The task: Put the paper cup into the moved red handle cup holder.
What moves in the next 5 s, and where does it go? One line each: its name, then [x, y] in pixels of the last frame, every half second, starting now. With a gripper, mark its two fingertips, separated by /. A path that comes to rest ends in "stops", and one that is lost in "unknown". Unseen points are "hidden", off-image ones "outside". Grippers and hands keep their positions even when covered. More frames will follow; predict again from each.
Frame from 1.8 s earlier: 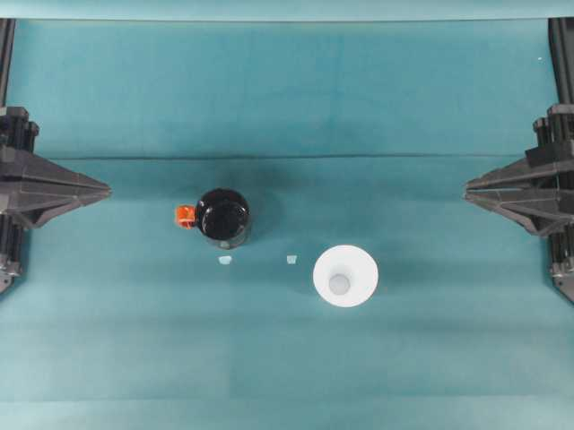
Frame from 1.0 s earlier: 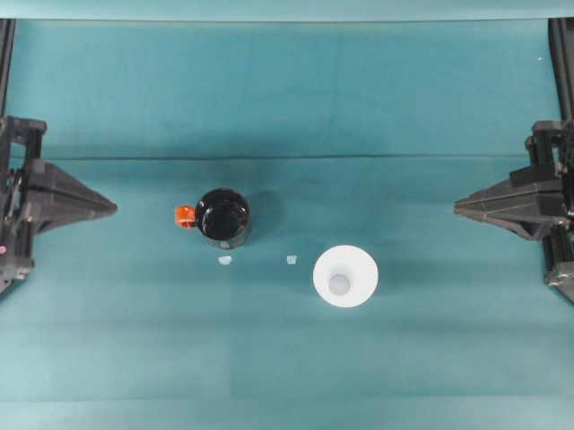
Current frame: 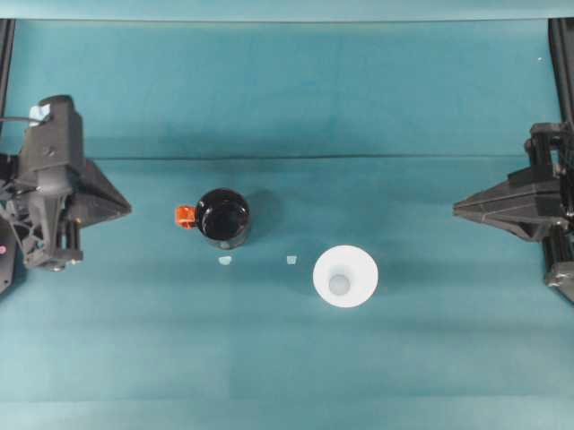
black cup holder with red handle: [220, 218] [220, 218] [220, 218] [220, 218] [220, 218] [219, 218] [218, 218] [214, 219] [220, 196] [231, 187] [250, 209]
robot's left gripper: [136, 205]/[136, 214] [153, 166]/[151, 232] [185, 175]/[184, 235] [195, 190]/[194, 247] [199, 196]/[198, 250] [201, 193]/[202, 247] [198, 211]/[198, 231] [193, 214]/[193, 229] [196, 190]/[196, 207] [207, 182]/[206, 199] [248, 204]/[247, 221]

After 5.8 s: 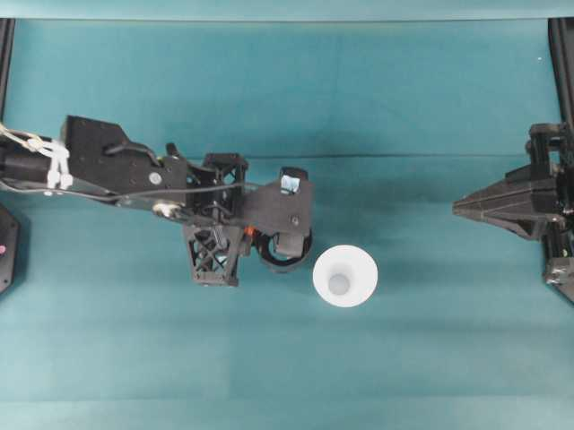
robot's left gripper: [258, 234]/[256, 249] [256, 240]/[255, 255] [256, 241]/[256, 256] [260, 240]/[259, 256] [261, 225]/[258, 272] [240, 217]/[236, 267] [176, 196]/[171, 251] [161, 193]/[156, 249] [143, 193]/[137, 249] [138, 194]/[132, 250] [137, 194]/[132, 249]
robot's right gripper: [459, 207]/[459, 207] [459, 206]/[459, 206] [459, 207]/[459, 206] [459, 206]/[459, 206] [459, 206]/[459, 206] [460, 210]/[460, 210] [464, 210]/[464, 210] [466, 209]/[466, 193] [431, 248]/[446, 182] [370, 257]/[392, 195] [341, 273]/[365, 216]

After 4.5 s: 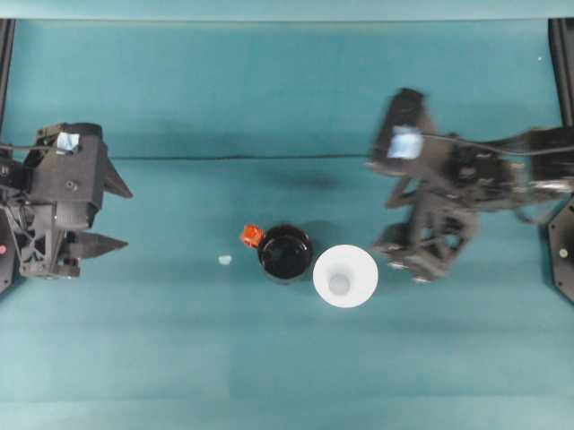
white paper cup: [345, 276] [345, 276] [345, 276] [348, 272] [360, 256] [341, 224] [321, 227] [303, 239] [285, 252] stops
robot's right gripper: [369, 257]/[392, 196] [341, 273]/[365, 216] [339, 281]/[362, 226] [349, 256]/[351, 250] [368, 241]/[368, 241] [365, 197]/[365, 197] [298, 203]/[299, 202] [294, 226]/[294, 225] [294, 232]/[294, 232] [287, 241]/[296, 225] [276, 254]/[300, 206]

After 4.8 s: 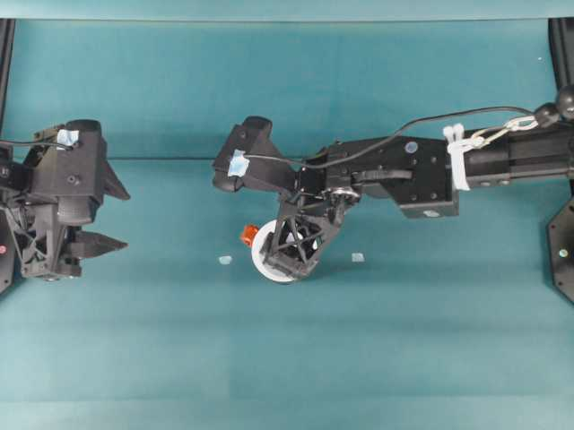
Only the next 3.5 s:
robot's left gripper: [136, 195]/[132, 250] [135, 195]/[132, 250] [130, 193]/[127, 248] [135, 185]/[131, 242] [134, 176]/[129, 236] stops
robot's right gripper: [277, 256]/[302, 208] [272, 238]/[292, 185] [302, 235]/[315, 175] [360, 231]/[367, 169] [395, 230]/[398, 165] stops

